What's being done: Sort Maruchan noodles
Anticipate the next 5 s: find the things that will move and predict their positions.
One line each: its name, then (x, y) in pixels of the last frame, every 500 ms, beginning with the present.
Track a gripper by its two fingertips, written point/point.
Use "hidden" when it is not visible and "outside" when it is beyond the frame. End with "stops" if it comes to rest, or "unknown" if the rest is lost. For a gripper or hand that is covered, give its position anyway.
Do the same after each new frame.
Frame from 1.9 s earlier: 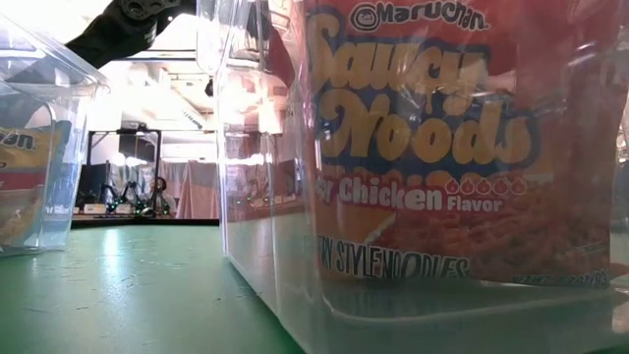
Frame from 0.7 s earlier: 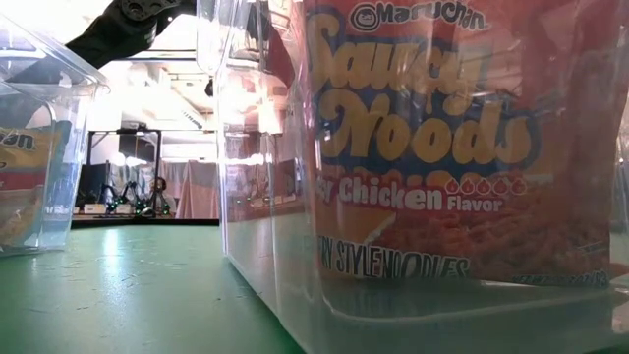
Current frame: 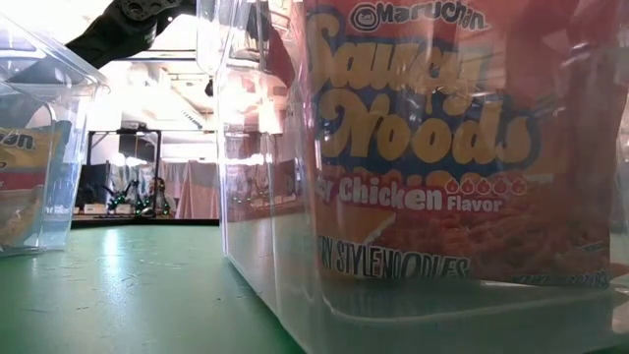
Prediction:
clear plastic bin: (430, 165) (423, 171) (422, 171) (421, 172) (421, 172) (421, 172) (419, 172) (418, 172) (416, 173) (400, 174) (357, 175)
red spicy chicken noodle packet: (460, 136) (437, 137) (436, 137) (434, 137) (433, 137) (433, 137) (432, 137) (430, 137) (428, 138) (419, 138) (395, 140)
red-orange noodle packet: (418, 149) (395, 149) (394, 149) (392, 149) (391, 149) (391, 149) (390, 149) (388, 149) (386, 149) (374, 150) (352, 151)

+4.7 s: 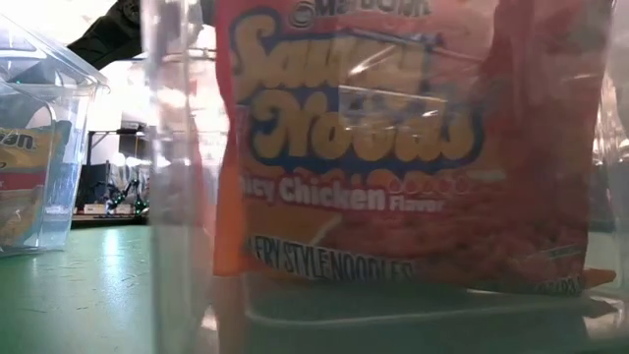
clear plastic bin: (389, 175) (336, 175) (334, 175) (324, 175) (314, 175) stops
red spicy chicken noodle packet: (413, 139) (383, 141) (382, 141) (370, 142) (358, 143) stops
red-orange noodle packet: (367, 150) (342, 151) (340, 151) (332, 152) (322, 152) stops

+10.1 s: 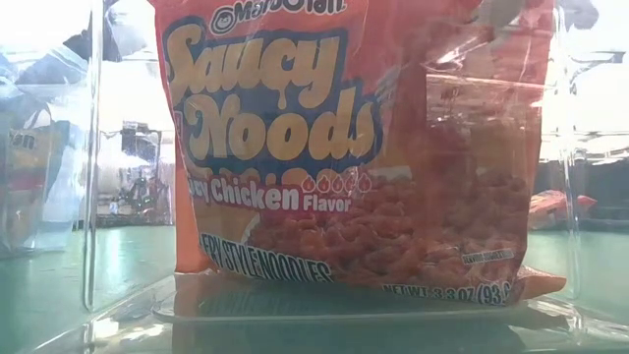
clear plastic bin: (314, 175) (314, 175) (314, 175) (314, 175) (314, 175) (314, 175) (314, 175) (314, 175) (314, 175) (314, 175) (302, 174)
red spicy chicken noodle packet: (358, 143) (358, 143) (358, 143) (358, 143) (358, 143) (358, 143) (358, 143) (358, 143) (358, 143) (358, 143) (345, 144)

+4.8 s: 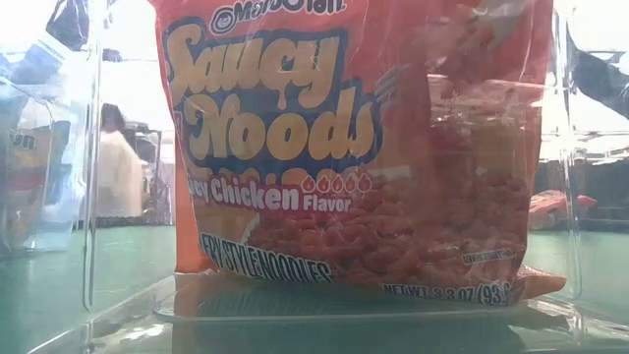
clear plastic bin: (314, 175) (283, 172) (252, 169) (218, 169) (192, 169) stops
red spicy chicken noodle packet: (358, 143) (325, 145) (293, 148) (269, 152) (250, 155) stops
red-orange noodle packet: (322, 152) (298, 156) (273, 159) (251, 162) (234, 164) stops
yellow and blue noodle packet: hidden hidden hidden hidden (369, 218) (365, 218) (364, 217) (384, 218) (378, 218) stops
right gripper: outside outside outside outside (330, 205)/(345, 205) (333, 209)/(348, 209) (334, 210)/(349, 210) (345, 207)/(359, 207) (348, 197)/(359, 196) (385, 187)/(392, 185) (421, 194)/(428, 192)

